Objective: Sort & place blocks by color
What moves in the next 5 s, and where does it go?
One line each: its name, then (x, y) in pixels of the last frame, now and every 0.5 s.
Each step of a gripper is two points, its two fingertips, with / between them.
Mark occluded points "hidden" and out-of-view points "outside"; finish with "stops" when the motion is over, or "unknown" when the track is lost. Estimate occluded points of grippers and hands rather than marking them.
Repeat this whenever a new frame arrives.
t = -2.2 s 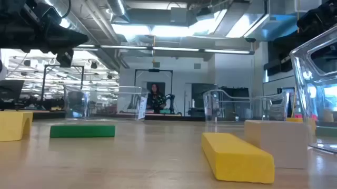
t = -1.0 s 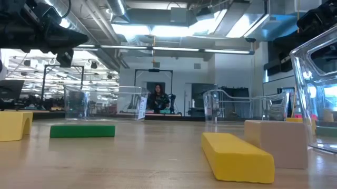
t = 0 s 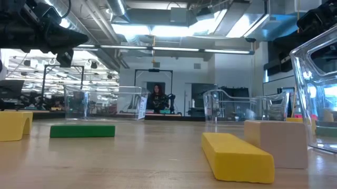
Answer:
robot's left gripper: (88, 39)/(88, 39) (88, 39)/(88, 39) (88, 39)/(88, 39) (88, 39)/(88, 39) (90, 19)/(90, 19) outside outside (36, 21)/outside outside outside outside

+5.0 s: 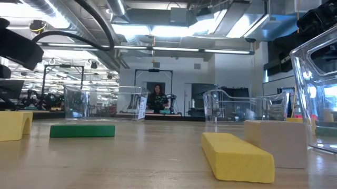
tan wooden cube: hidden hidden hidden (106, 15) (127, 5) (129, 3) (127, 18) (120, 57) (114, 89) (109, 104) (104, 112)
robot's left gripper: outside outside outside (117, 19)/(117, 12) (137, 4)/outside (136, 1)/outside (136, 13)/(138, 6) (119, 69)/(124, 66) (114, 93)/(121, 93) (109, 108)/(117, 108) (101, 115)/(109, 115)

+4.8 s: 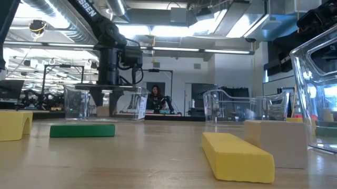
robot's left gripper: (102, 114)/(109, 114) (100, 114)/(110, 115) (98, 114)/(112, 114) (110, 90)/(122, 86) (119, 42)/(129, 34) (137, 11)/outside outside outside outside outside outside
robot's right gripper: (275, 42)/(273, 43) (275, 42)/(273, 43) (275, 42)/(273, 43) (275, 42)/(273, 43) (275, 42)/(273, 43) (275, 42)/(273, 43) (275, 42)/(273, 43) (275, 42)/(273, 43) (275, 42)/(273, 43) (274, 36)/(273, 38) outside

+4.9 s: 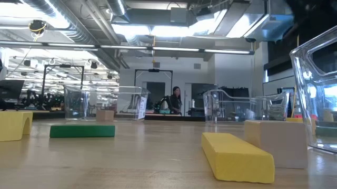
robot's right gripper: outside outside outside (253, 14)/(253, 15) (278, 45)/(278, 46) (274, 61)/(277, 65) (255, 90)/(269, 96) (261, 128)/(275, 128) (267, 138)/(282, 136) (268, 128)/(276, 128) (195, 15)/(198, 25)

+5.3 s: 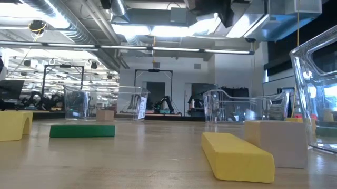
flat tan wooden block: hidden hidden hidden hidden hidden hidden hidden (122, 16) (120, 54) (119, 92) (111, 111)
robot's left gripper: outside outside outside outside outside outside outside (126, 19)/(129, 14) (127, 80)/(132, 77) (119, 106)/(126, 103) (111, 114)/(118, 112)
robot's right gripper: outside/(188, 5) outside outside outside outside outside/(234, 14) outside stops

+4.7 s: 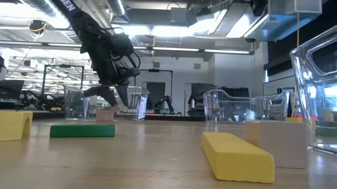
flat tan wooden block: (118, 108) (109, 112) (109, 114) (110, 119) stops
robot's left gripper: (120, 109)/(126, 106) (110, 114)/(117, 112) (108, 114)/(117, 112) (122, 95)/(131, 90) (132, 29)/(135, 18) outside outside outside outside stops
robot's right gripper: outside outside outside outside outside outside outside outside outside (258, 26)/(240, 62) (278, 122)/(252, 124)

